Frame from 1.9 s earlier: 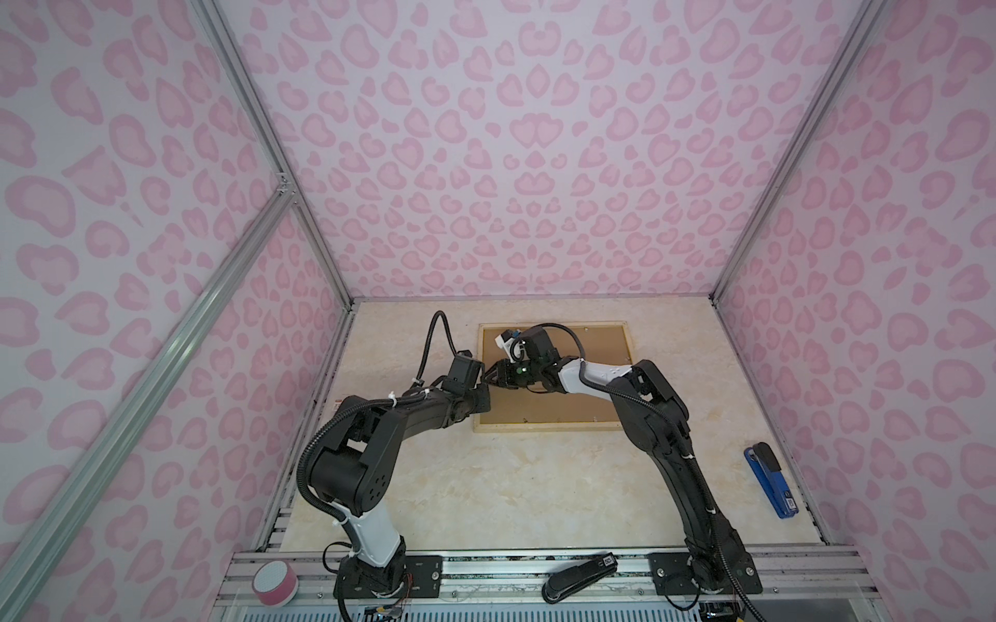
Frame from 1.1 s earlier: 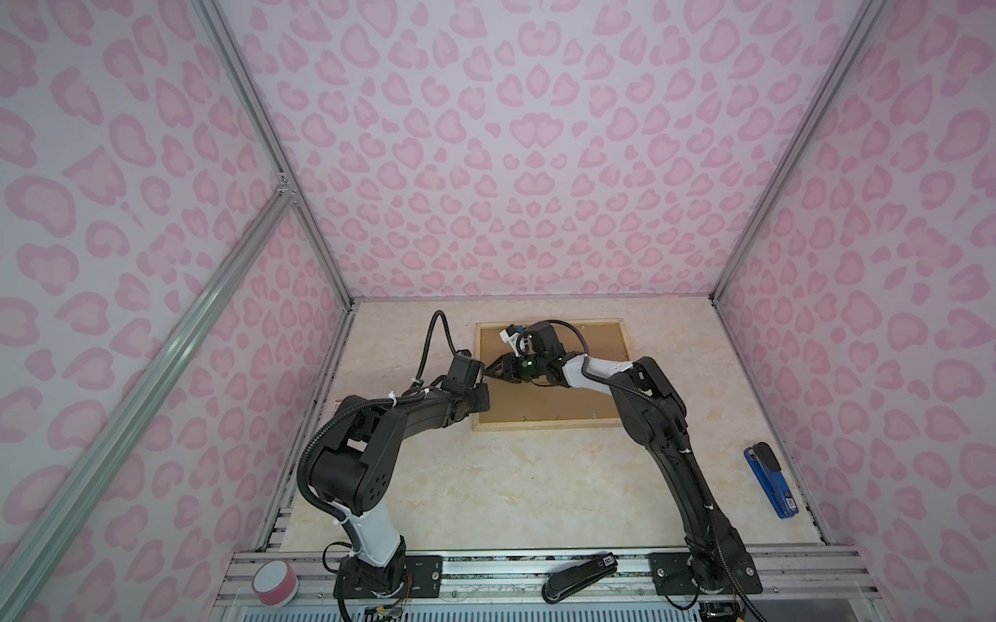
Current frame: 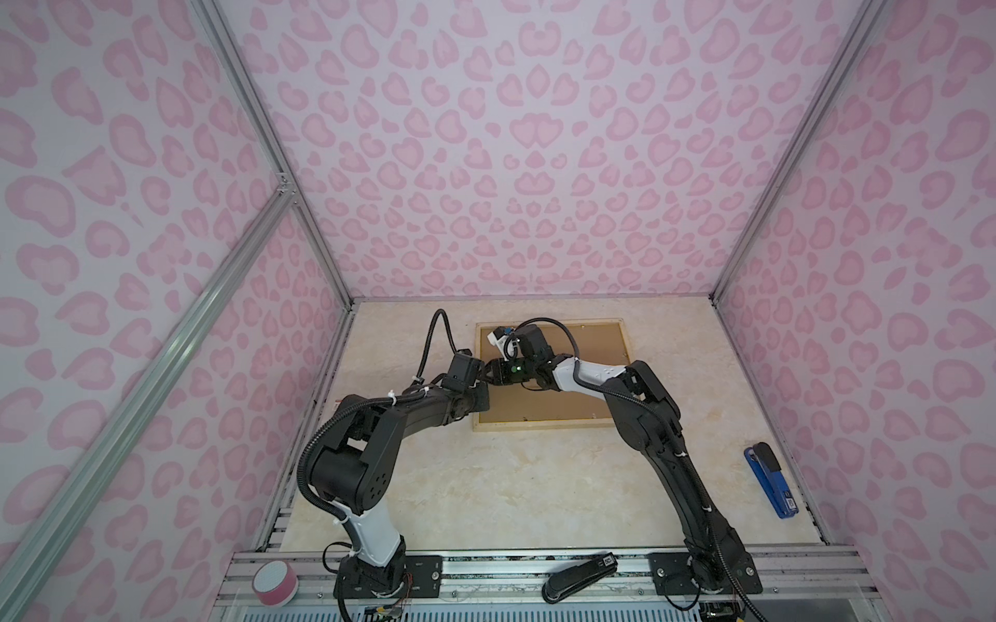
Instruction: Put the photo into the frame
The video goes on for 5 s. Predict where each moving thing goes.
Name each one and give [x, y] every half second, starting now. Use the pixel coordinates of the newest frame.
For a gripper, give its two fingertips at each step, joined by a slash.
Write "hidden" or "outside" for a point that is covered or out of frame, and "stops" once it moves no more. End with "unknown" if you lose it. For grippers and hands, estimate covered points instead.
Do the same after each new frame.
robot's left gripper: [478, 398]/[482, 397] [478, 398]/[482, 398] [478, 398]/[482, 398] [476, 399]/[485, 398] [480, 390]/[495, 391] [496, 392]/[513, 396] [506, 396]/[522, 401] [509, 395]/[525, 401] [518, 403]/[534, 412] [542, 421]/[556, 434] [568, 424]/[579, 437]
robot's right gripper: [477, 381]/[482, 381] [476, 383]/[481, 382] [480, 381]/[485, 381] [508, 372]/[515, 373] [574, 359]/[586, 361] [625, 366]/[641, 366] [632, 374]/[644, 374] [634, 373]/[639, 374] [639, 361]/[642, 361] [641, 354]/[644, 354] [643, 354]/[646, 354]

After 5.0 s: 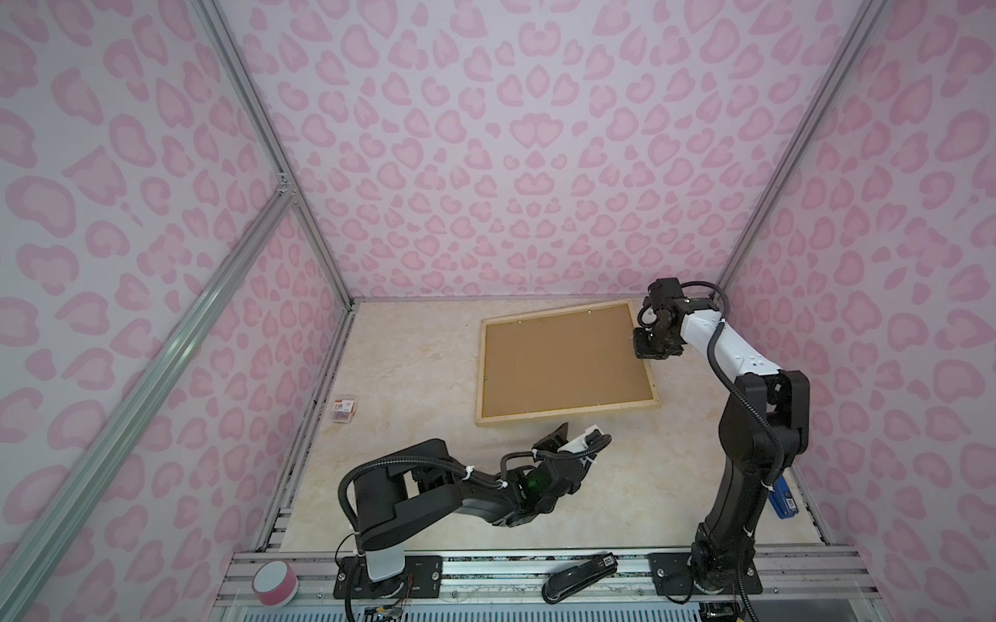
robot's left gripper: [568, 424]/[579, 437] [577, 418]/[586, 430] [582, 417]/[588, 427] [586, 412]/[587, 415] [588, 412]/[588, 412] [589, 409]/[590, 411] [584, 407]/[588, 415] [579, 403]/[585, 413] [581, 402]/[582, 406] [580, 400]/[582, 405] [584, 371]/[587, 376]
robot's right gripper: [643, 354]/[646, 354] [644, 353]/[648, 353] [645, 354]/[649, 355] [645, 353]/[648, 353] [646, 353]/[649, 353] [646, 351]/[649, 351] [646, 352]/[649, 352] [646, 354]/[650, 354] [647, 354]/[650, 354] [652, 347]/[668, 348] [694, 342]/[713, 349]

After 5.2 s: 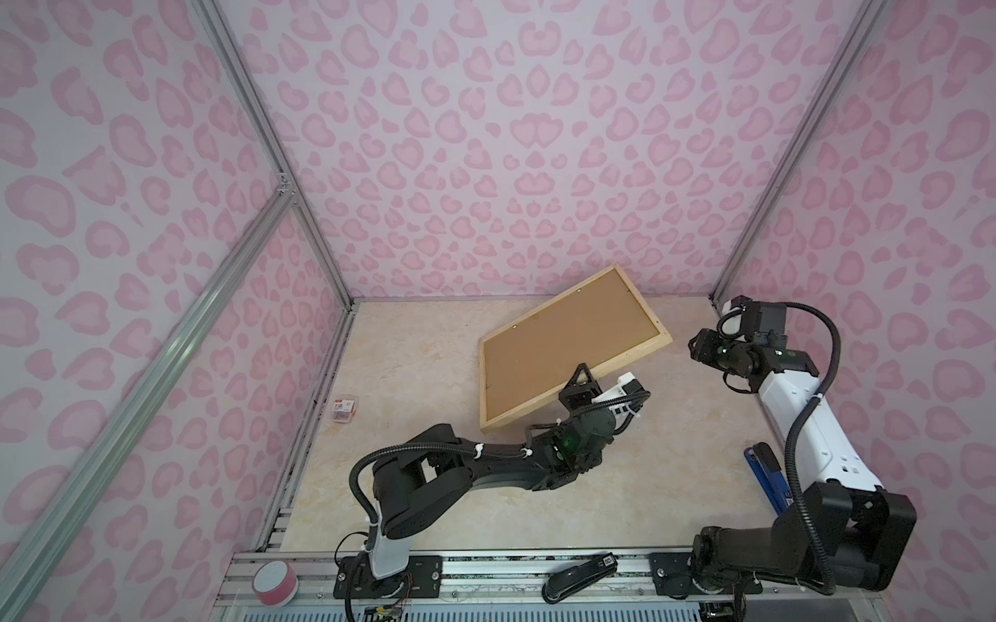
wooden picture frame with photo: [568, 345] [571, 337] [559, 335] [537, 336] [523, 342] [526, 353] [537, 375] [551, 386] [558, 391] [560, 394] [559, 399]
robot's left gripper: [585, 363]/[589, 369] [584, 340]/[589, 347] [566, 317]/[574, 323] [543, 300]/[553, 304] [515, 295]/[525, 297] [499, 307]/[506, 304] [498, 330]/[505, 327] [509, 342]/[515, 338] [511, 351]/[517, 347] [509, 354]/[516, 351] [501, 369]/[511, 365]
robot's right gripper: [691, 343]/[709, 351] [681, 350]/[699, 357] [674, 352]/[690, 358] [660, 354]/[676, 360] [655, 354]/[670, 359] [653, 355]/[668, 360] [651, 358]/[666, 363] [630, 372]/[646, 378] [607, 386]/[620, 390] stops

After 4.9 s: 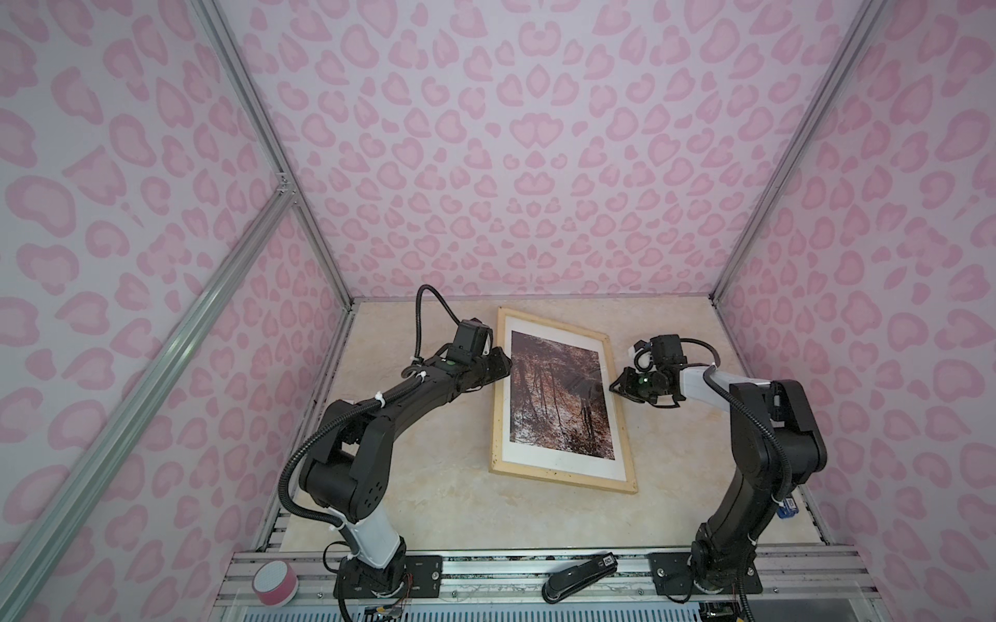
robot's left gripper: [501, 368]/[511, 364] [496, 380]/[509, 376] [486, 391]/[502, 386] [470, 400]/[486, 397] [462, 422]/[477, 419] [474, 441]/[490, 439] [494, 444]/[509, 444] [502, 446]/[517, 446] [488, 400]/[504, 399] [486, 361]/[501, 359] [493, 364]/[507, 363]
robot's right gripper: [613, 389]/[618, 391] [615, 389]/[619, 391] [614, 390]/[626, 394] [623, 377]/[635, 382] [636, 367]/[643, 369] [625, 362]/[631, 364] [600, 344]/[606, 345] [575, 336]/[581, 337] [624, 342]/[632, 344] [645, 401]/[661, 408] [652, 430]/[673, 441]

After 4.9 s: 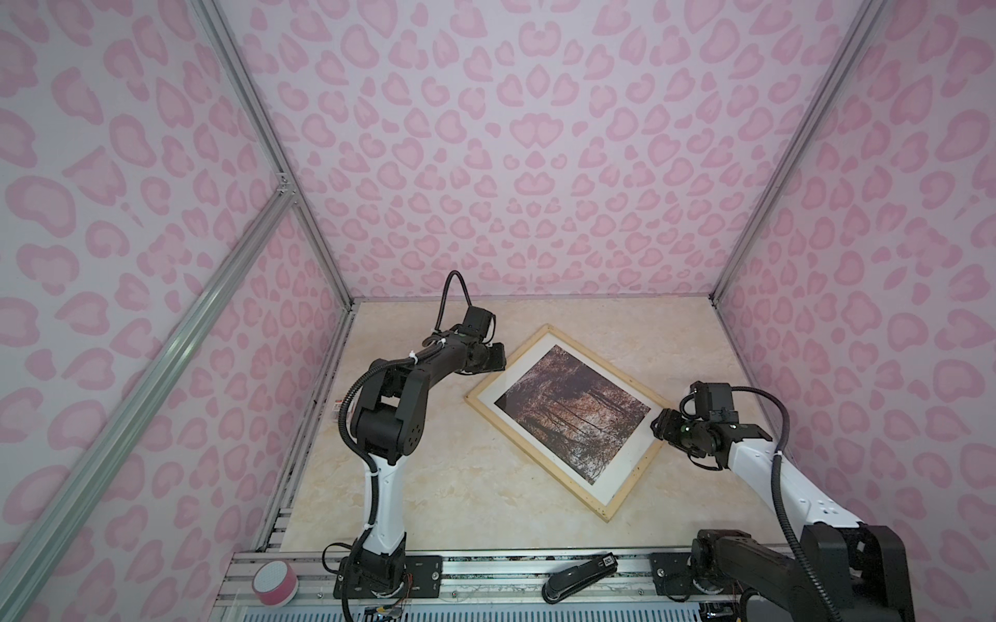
wooden picture frame with photo: [573, 411] [573, 411] [567, 411] [561, 407] [553, 402] [546, 396] [545, 395] [545, 395] [544, 395] stops
robot's left gripper: [491, 364]/[506, 362] [494, 368]/[508, 366] [488, 381]/[502, 380] [473, 411]/[488, 408] [473, 437]/[489, 433] [466, 408]/[486, 404] [479, 344]/[498, 342] [477, 346]/[496, 345] [474, 360]/[492, 358] [468, 403]/[488, 400] [470, 441]/[491, 437]
robot's right gripper: [652, 426]/[673, 436] [649, 434]/[669, 446] [645, 415]/[664, 426] [623, 368]/[640, 376] [591, 336]/[606, 341] [604, 324]/[620, 331] [618, 389]/[636, 396] [607, 437]/[627, 444] [606, 413]/[625, 421] [597, 373]/[615, 380] [583, 372]/[599, 377]

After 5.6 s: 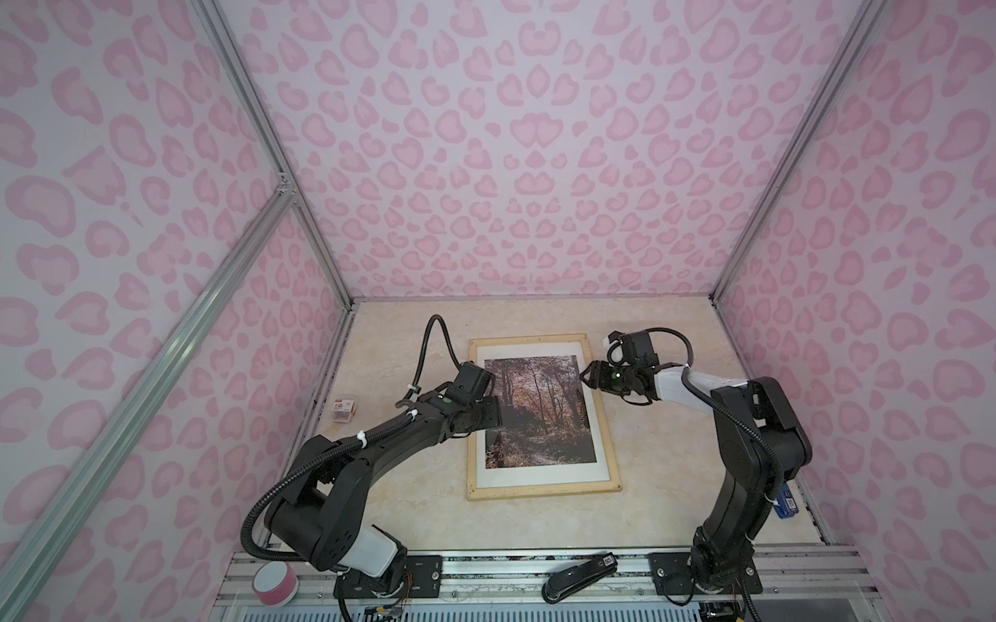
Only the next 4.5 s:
robot's left gripper: [475, 417]/[498, 413] [465, 409]/[488, 404] [470, 410]/[491, 406] [477, 415]/[498, 410] [484, 410]/[505, 405] [475, 391]/[498, 386] [439, 356]/[477, 352] [388, 361]/[429, 352] [370, 385]/[410, 377] [376, 391]/[414, 386]
robot's right gripper: [581, 377]/[598, 381] [585, 383]/[601, 388] [584, 390]/[598, 394] [589, 390]/[603, 394] [596, 388]/[611, 393] [609, 370]/[625, 375] [647, 351]/[681, 362] [686, 356]/[723, 373] [691, 360]/[729, 379] [689, 363]/[727, 382]

